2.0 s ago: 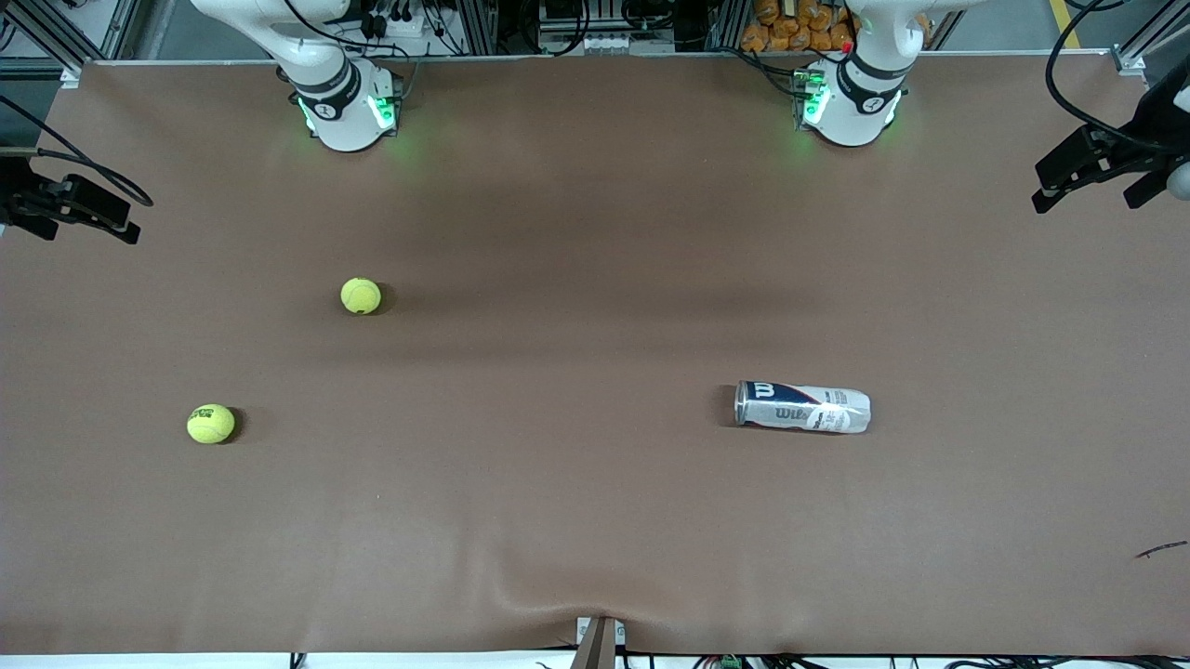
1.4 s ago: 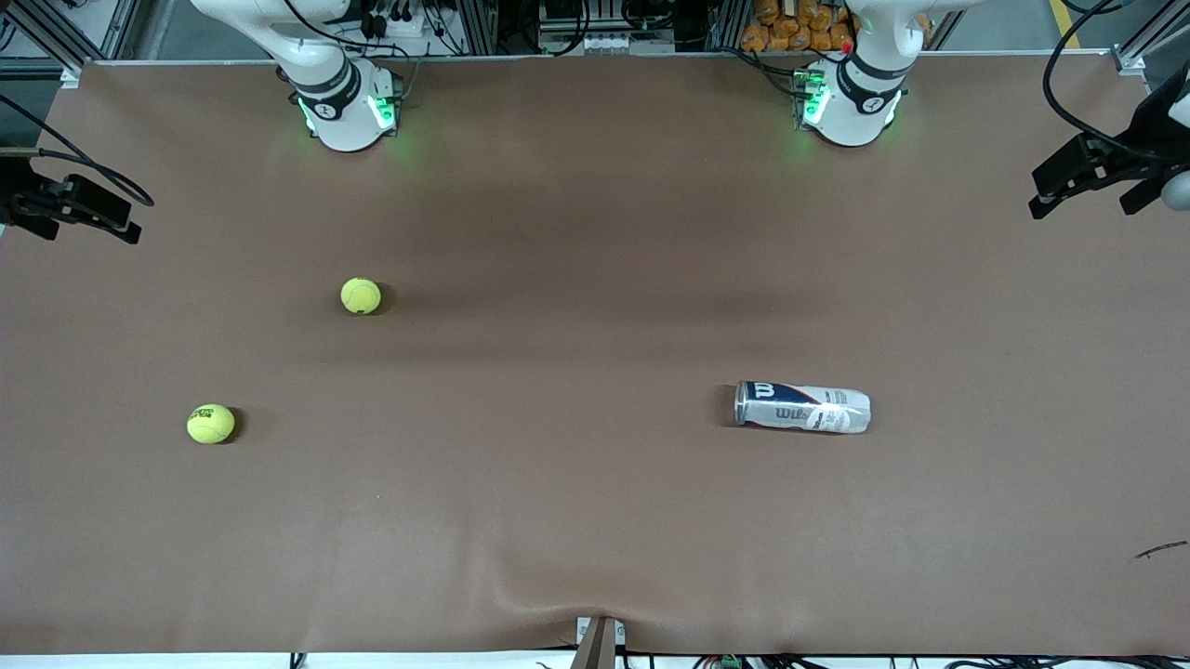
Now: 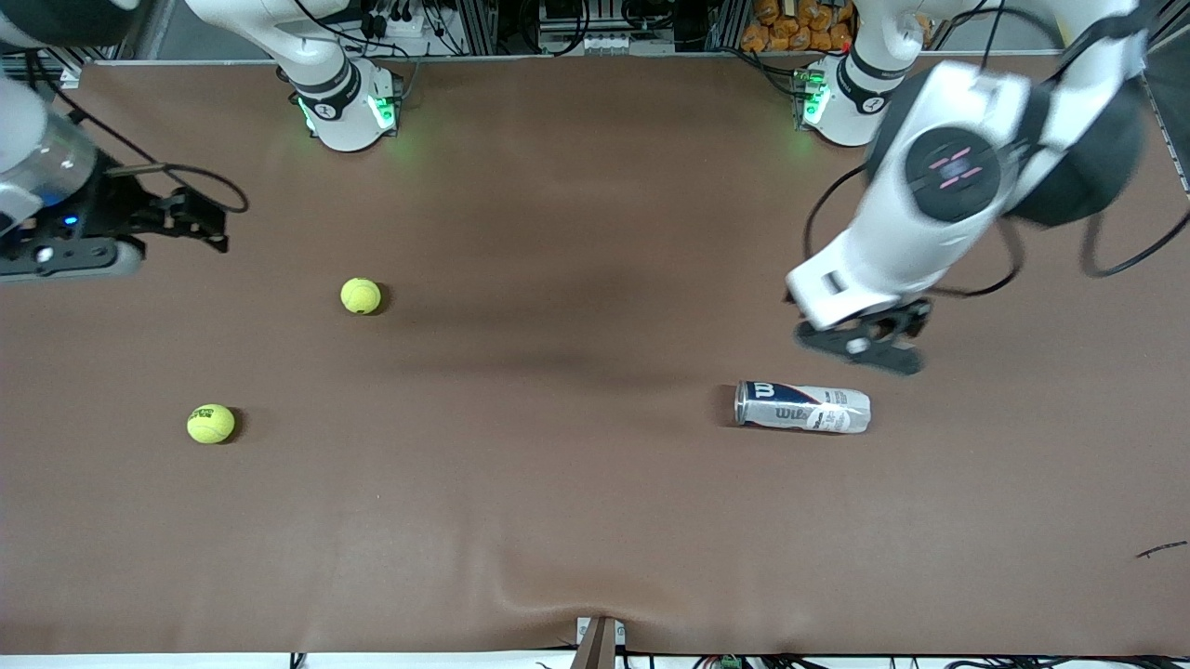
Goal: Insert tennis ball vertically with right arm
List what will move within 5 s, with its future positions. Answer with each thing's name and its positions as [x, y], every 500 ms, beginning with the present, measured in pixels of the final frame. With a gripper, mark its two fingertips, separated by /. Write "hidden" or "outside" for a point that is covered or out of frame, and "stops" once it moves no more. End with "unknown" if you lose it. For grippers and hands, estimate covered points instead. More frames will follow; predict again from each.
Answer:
yellow tennis ball: [361, 295] [361, 295] [361, 295] [361, 295] [361, 295] [361, 295] [361, 295] [361, 295] [361, 295] [354, 302] [284, 321]
robot's left gripper: [810, 312]/[881, 330] [744, 356]/[795, 390] [745, 368]/[772, 416] [795, 381]/[799, 435] [816, 378]/[817, 430] [821, 373]/[822, 424] [818, 374]/[820, 424] [815, 382]/[816, 431] [812, 386]/[813, 435] [812, 393]/[813, 429] [811, 398]/[811, 428]
robot's right gripper: [151, 252]/[226, 245] [112, 258]/[188, 255] [109, 265]/[184, 263] [135, 305]/[206, 304] [143, 363]/[206, 367] [260, 322]/[309, 324] [334, 288]/[383, 295] [331, 283]/[378, 291] [341, 288]/[386, 296] [341, 296]/[372, 303] [274, 314]/[307, 326]

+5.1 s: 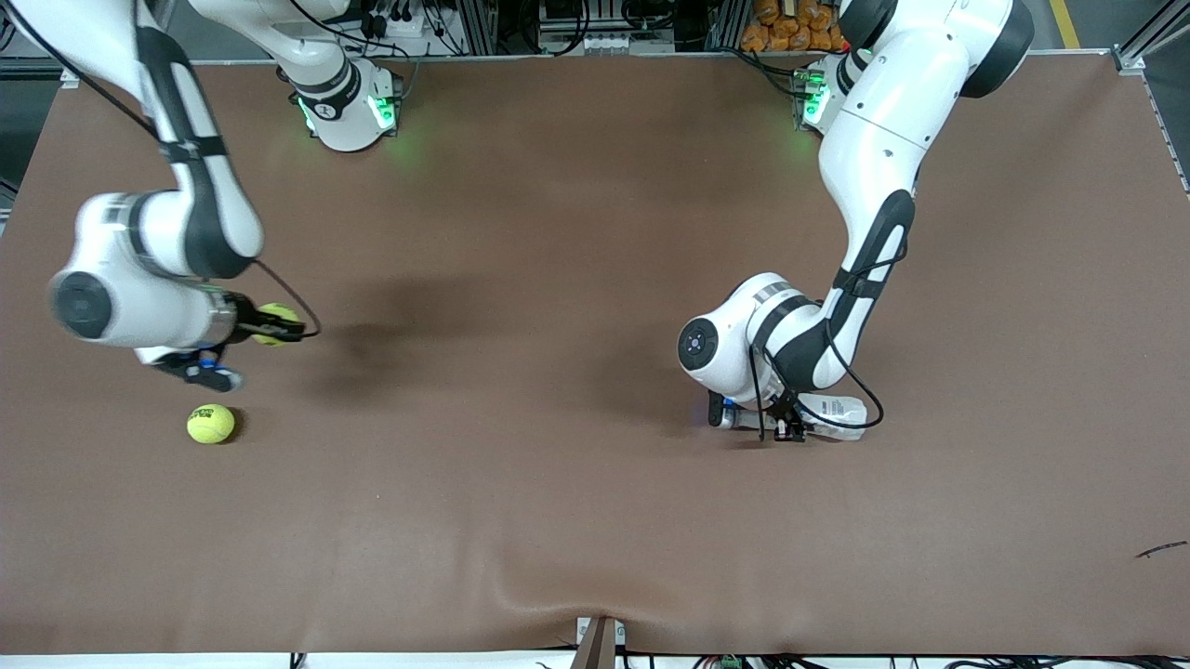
yellow tennis ball: [275, 323] [181, 348] [202, 365] [246, 372] [318, 362] [365, 355] [442, 346] [470, 358] [492, 365] [514, 371] [515, 398]
clear tennis ball can: [794, 414] [730, 409] [641, 406] [563, 397] [513, 384] stops
robot's left gripper: [809, 399]/[809, 428] [741, 392]/[741, 422] [629, 396]/[633, 425] [567, 393]/[579, 424] [505, 377]/[522, 409] [492, 389]/[511, 419] [491, 382]/[509, 412] [500, 385]/[519, 414] [503, 386]/[522, 415] stops
robot's right gripper: [263, 317]/[297, 328] [148, 345]/[192, 347] [163, 365]/[205, 362] [253, 369]/[281, 376] [318, 356]/[342, 377] [375, 343]/[391, 375] [450, 327]/[465, 364] [483, 341]/[497, 379] [505, 345]/[519, 381] [520, 347]/[534, 383] [506, 344]/[525, 396]

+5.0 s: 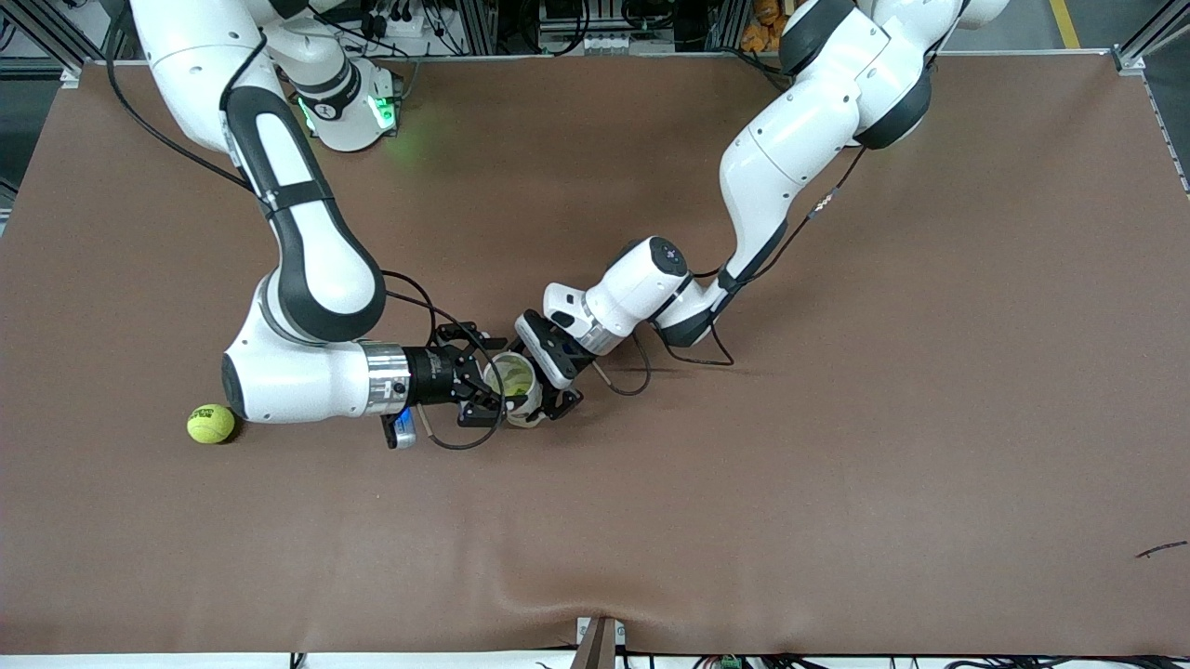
yellow tennis ball: [210, 424] hidden hidden [210, 424] [210, 424] [212, 424] [236, 420] [305, 397] [383, 383] [456, 386] [486, 385]
robot's right gripper: [506, 344]/[525, 396] [425, 366]/[442, 420] [275, 395]/[315, 426] [186, 431]/[235, 440] [194, 421]/[241, 421] [203, 420]/[235, 420] [235, 412]/[266, 414] [304, 378]/[324, 390] [396, 359]/[417, 386] [477, 373]/[491, 410] [507, 370]/[519, 408]

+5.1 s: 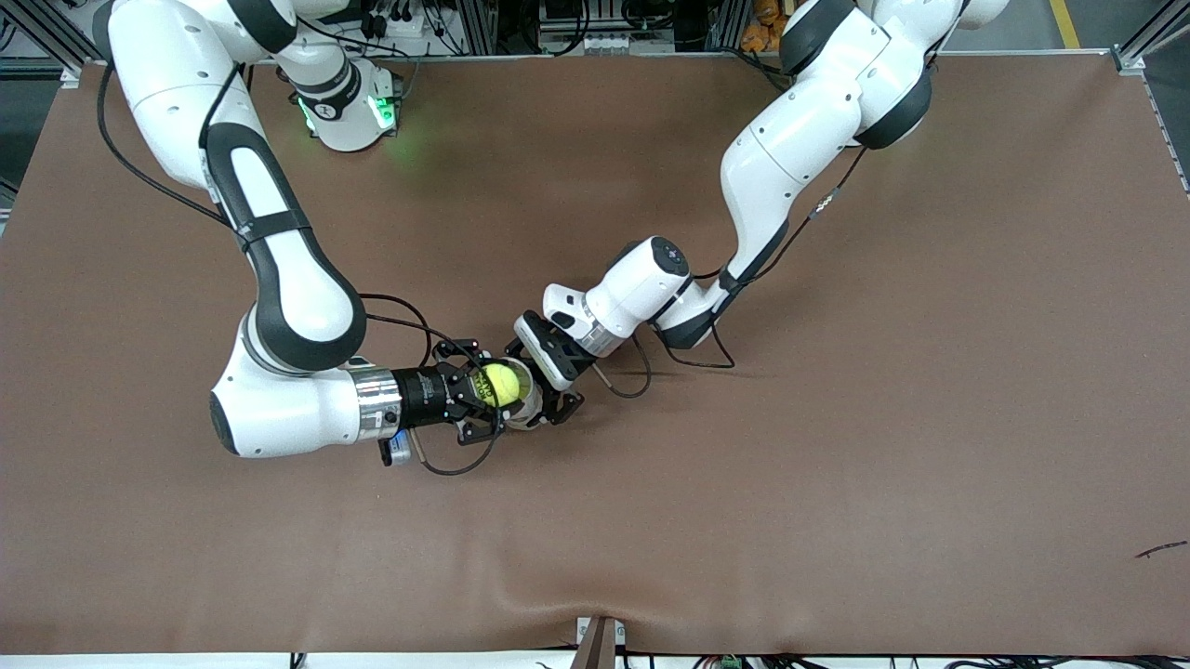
robot's left gripper: [500, 383]/[527, 425] [499, 383]/[527, 425] [498, 383]/[526, 425] [497, 382]/[525, 425] [499, 383]/[527, 426] [507, 384]/[535, 427] [524, 385]/[552, 426] [564, 392]/[594, 431] [624, 431]/[662, 466] [735, 451]/[783, 483] [830, 406]/[896, 429]
robot's right gripper: [510, 363]/[523, 401] [507, 342]/[523, 378] [514, 347]/[529, 384] [506, 341]/[528, 394] [460, 353]/[485, 403] [336, 353]/[384, 380] [264, 346]/[322, 356] [200, 336]/[260, 334] [133, 299]/[201, 290] [82, 239]/[158, 234] [48, 217]/[126, 216]

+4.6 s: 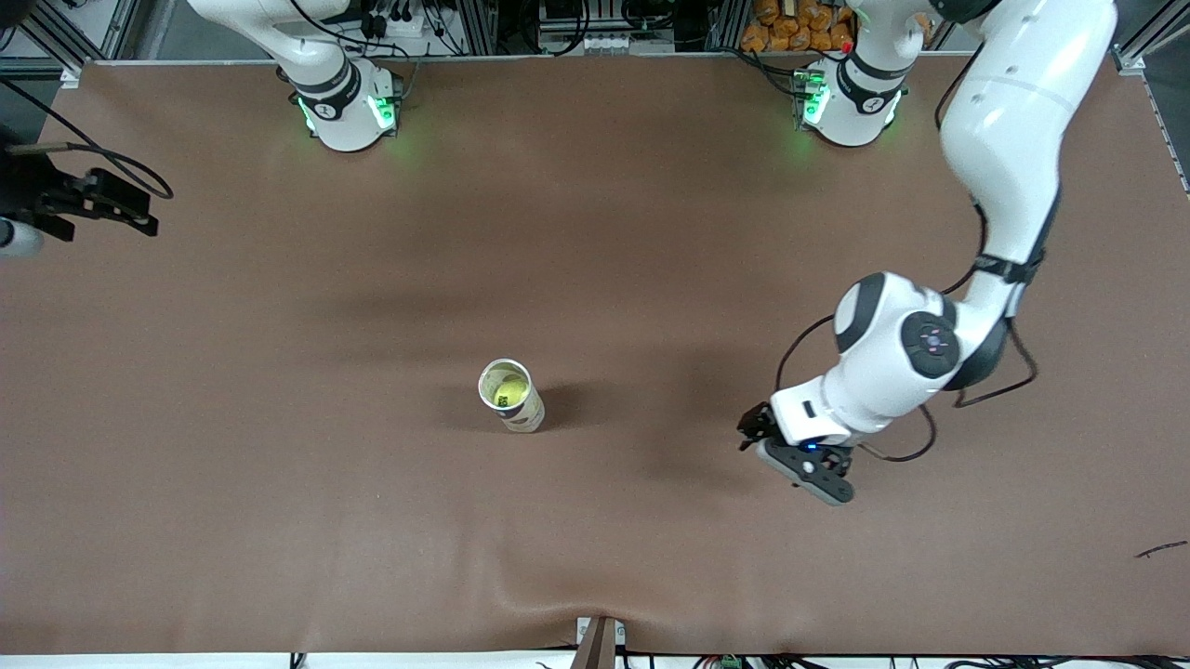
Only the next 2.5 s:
robot's left gripper: [745, 449]/[796, 481] [850, 397]/[918, 419] [1004, 357]/[1091, 367] [1045, 280]/[1129, 281] [1048, 244]/[1127, 238] [1026, 228]/[1104, 223]
robot's right gripper: [76, 233]/[153, 228] [47, 218]/[125, 216] [42, 230]/[120, 230] [45, 237]/[122, 236] stops

